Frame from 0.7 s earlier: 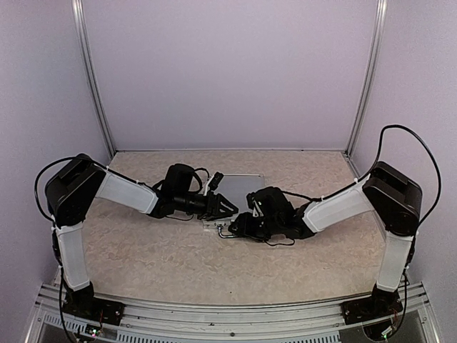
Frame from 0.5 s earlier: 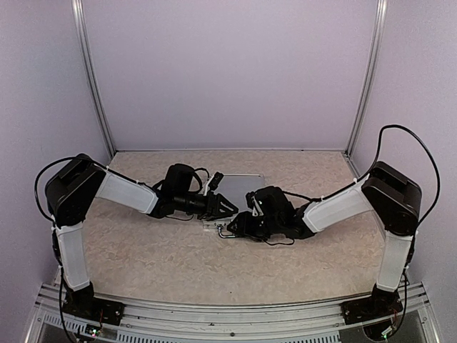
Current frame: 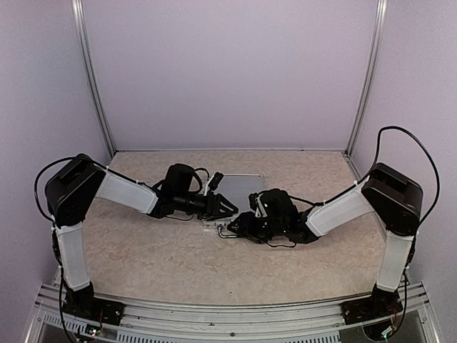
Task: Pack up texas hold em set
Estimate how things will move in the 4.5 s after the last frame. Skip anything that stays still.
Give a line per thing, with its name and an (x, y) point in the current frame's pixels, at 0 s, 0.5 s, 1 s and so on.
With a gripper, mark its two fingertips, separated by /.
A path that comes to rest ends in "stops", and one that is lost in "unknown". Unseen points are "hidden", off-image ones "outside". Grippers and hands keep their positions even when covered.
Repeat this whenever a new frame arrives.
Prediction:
left gripper: (238, 210)/(233, 214) (238, 210)/(233, 214) (238, 210)/(233, 214) (238, 210)/(233, 214) (238, 210)/(233, 214) (237, 211)/(233, 214) (237, 212)/(233, 215) (220, 202)/(217, 206) (195, 188)/(193, 191) (176, 177)/(176, 180)
right gripper: (228, 227)/(228, 229) (228, 221)/(228, 224) (224, 225)/(225, 228) (228, 228)/(229, 232) (231, 227)/(232, 231) (232, 225)/(233, 230) (237, 224)/(238, 229) (259, 218)/(259, 222) (287, 208)/(288, 212) (308, 201)/(308, 205)

